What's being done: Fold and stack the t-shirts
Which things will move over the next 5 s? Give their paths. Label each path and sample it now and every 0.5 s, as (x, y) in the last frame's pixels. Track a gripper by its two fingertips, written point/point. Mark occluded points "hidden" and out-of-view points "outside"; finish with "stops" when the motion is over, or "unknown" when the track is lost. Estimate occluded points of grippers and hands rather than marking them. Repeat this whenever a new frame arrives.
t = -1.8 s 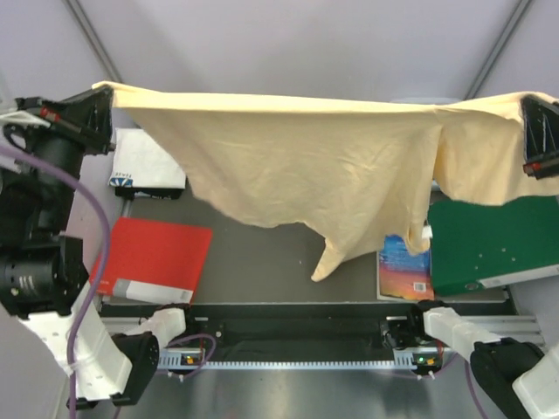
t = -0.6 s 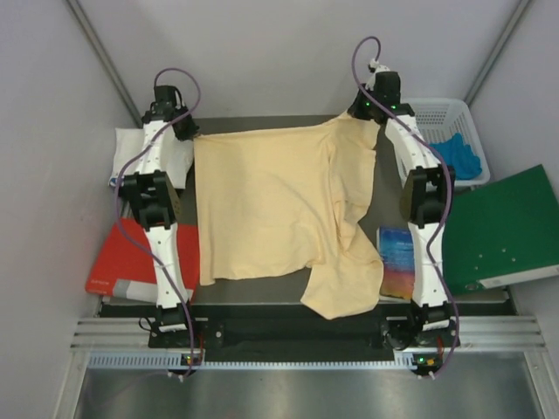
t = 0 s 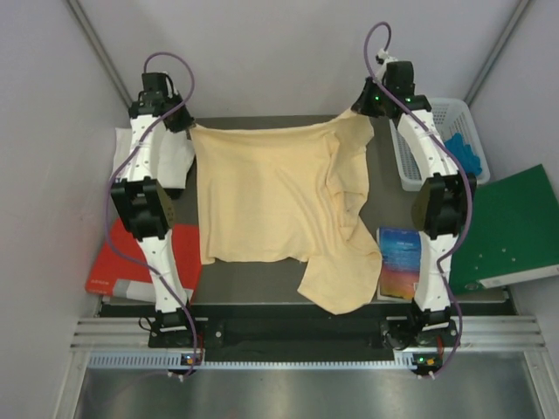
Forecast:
pale yellow t-shirt: (290, 205) (292, 217) (292, 225) stops
robot's left gripper: (193, 125)/(193, 125) (198, 162)/(198, 162) (188, 184)/(202, 178) (185, 176)/(210, 164) (212, 182)/(235, 173) (214, 183)/(237, 175) (214, 184)/(238, 176) (214, 184)/(238, 176) (214, 184)/(238, 176) (214, 183)/(238, 176) (235, 188)/(238, 187)
robot's right gripper: (353, 108)/(353, 108) (352, 157)/(352, 157) (346, 195)/(347, 195) (338, 164)/(364, 166) (347, 161)/(370, 163) (359, 180)/(368, 181) (351, 187)/(359, 188) (355, 190)/(355, 190) (367, 190)/(367, 190) (355, 186)/(385, 185) (353, 182)/(353, 182)

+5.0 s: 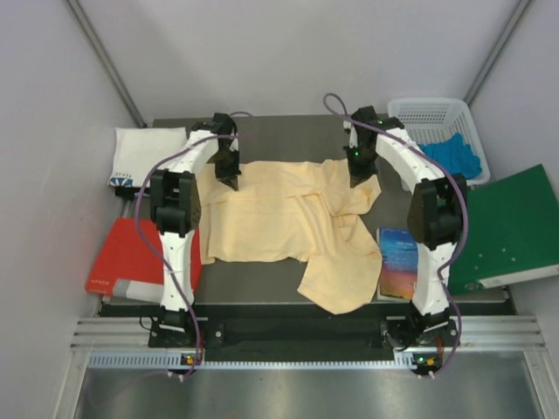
pale yellow t-shirt: (293, 226) (293, 226) (294, 226) (295, 218) (296, 213) stops
robot's left gripper: (237, 189)/(238, 189) (229, 219)/(229, 219) (223, 227)/(223, 227) (213, 208)/(213, 208) (207, 201)/(216, 201) (190, 213)/(219, 208) (188, 238)/(196, 232) (191, 247)/(200, 238) (198, 244)/(198, 244) (191, 230)/(191, 230) (192, 224)/(192, 224)
robot's right gripper: (352, 186)/(352, 186) (342, 213)/(342, 213) (343, 223)/(343, 223) (359, 205)/(359, 205) (368, 196)/(368, 196) (367, 190)/(367, 190) (350, 205)/(350, 205) (347, 211)/(347, 211) (334, 219)/(352, 215) (330, 268)/(354, 258) (324, 293)/(340, 278)

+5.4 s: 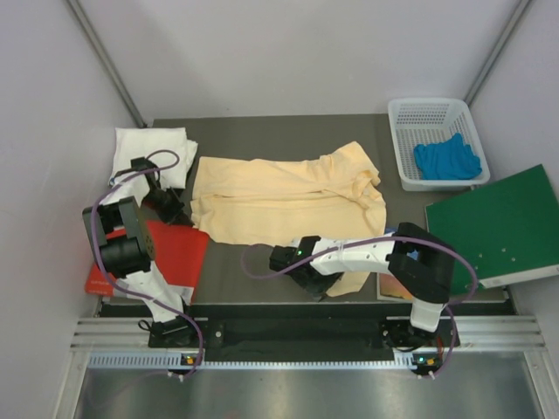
pale yellow t-shirt: (296, 213) (295, 212) (291, 206) (289, 197) (289, 191) (289, 189) (290, 187) stops
robot's left gripper: (193, 224)/(193, 224) (188, 226)/(188, 226) (181, 220)/(181, 220) (181, 194)/(181, 194) (186, 178)/(186, 178) (193, 183)/(210, 165) (194, 179)/(213, 163) (200, 174)/(221, 161) (230, 167)/(252, 161) (240, 169)/(240, 169) (241, 189)/(241, 189)
robot's right gripper: (326, 290)/(338, 278) (331, 282)/(331, 282) (332, 258)/(332, 258) (352, 208)/(352, 208) (358, 169)/(358, 169) (354, 157)/(354, 157) (342, 149)/(360, 140) (343, 143)/(360, 136) (340, 192)/(340, 192) (340, 197)/(340, 197) (341, 178)/(341, 178)

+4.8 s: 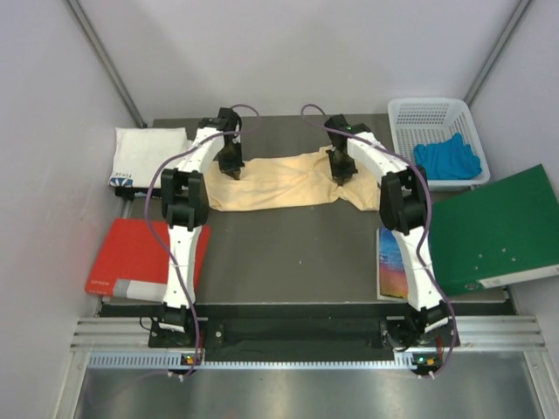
pale yellow t-shirt: (290, 181) (284, 192) (289, 203) (289, 203) (289, 203) (298, 213) stops
robot's left gripper: (239, 181)/(239, 181) (257, 226)/(257, 226) (284, 240)/(284, 240) (261, 212)/(261, 212) (251, 238)/(251, 238) (265, 265)/(265, 265) (270, 252)/(270, 252) (244, 199)/(270, 190) (281, 150)/(294, 139) (278, 133)/(287, 120) (276, 141)/(284, 129)
robot's right gripper: (342, 184)/(342, 184) (330, 156)/(330, 156) (324, 146)/(324, 146) (335, 154)/(335, 154) (334, 158)/(334, 158) (335, 144)/(335, 144) (337, 147)/(352, 146) (336, 186)/(362, 188) (338, 204)/(364, 209) (338, 205)/(363, 211) (336, 201)/(362, 207)

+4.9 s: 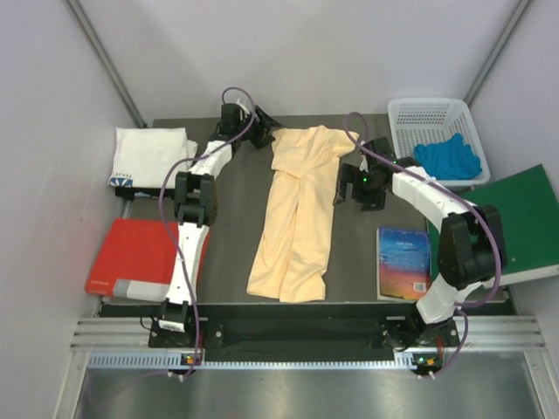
robot's left gripper: (275, 138)/(283, 126) (280, 142)/(286, 133) (289, 143)/(289, 143) (280, 134)/(280, 134) (277, 132)/(277, 132) (272, 146)/(279, 133) (255, 156)/(269, 144) (245, 225)/(263, 213) (245, 274)/(262, 265) (257, 286)/(257, 286) (264, 277)/(264, 277)
robot's right gripper: (336, 203)/(362, 209) (335, 202)/(361, 208) (334, 190)/(360, 196) (342, 170)/(364, 181) (336, 154)/(355, 167) (330, 136)/(347, 150) (333, 147)/(355, 157) (329, 211)/(352, 214) (313, 272)/(331, 273) (318, 293)/(322, 294) (333, 286)/(333, 286)

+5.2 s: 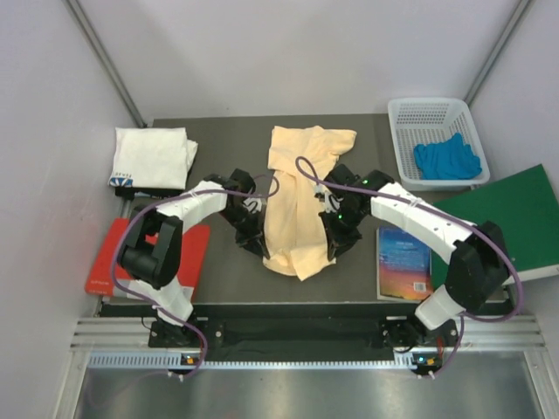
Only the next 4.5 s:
pale yellow t-shirt: (303, 201) (304, 184) (304, 178) (304, 178) (304, 178) (304, 178) (304, 180) (310, 200) (310, 193) (309, 185)
robot's left gripper: (269, 258)/(269, 258) (271, 202)/(271, 202) (278, 186)/(281, 184) (262, 187)/(281, 175) (255, 205)/(275, 195) (263, 217)/(268, 214) (268, 217)/(268, 217) (272, 241)/(272, 241) (285, 210)/(285, 210) (283, 169)/(283, 169)
robot's right gripper: (332, 258)/(332, 258) (339, 211)/(339, 211) (328, 194)/(333, 194) (318, 165)/(341, 172) (330, 191)/(353, 197) (327, 223)/(339, 229) (328, 230)/(328, 230) (342, 251)/(342, 251) (343, 233)/(343, 233) (338, 190)/(338, 190)

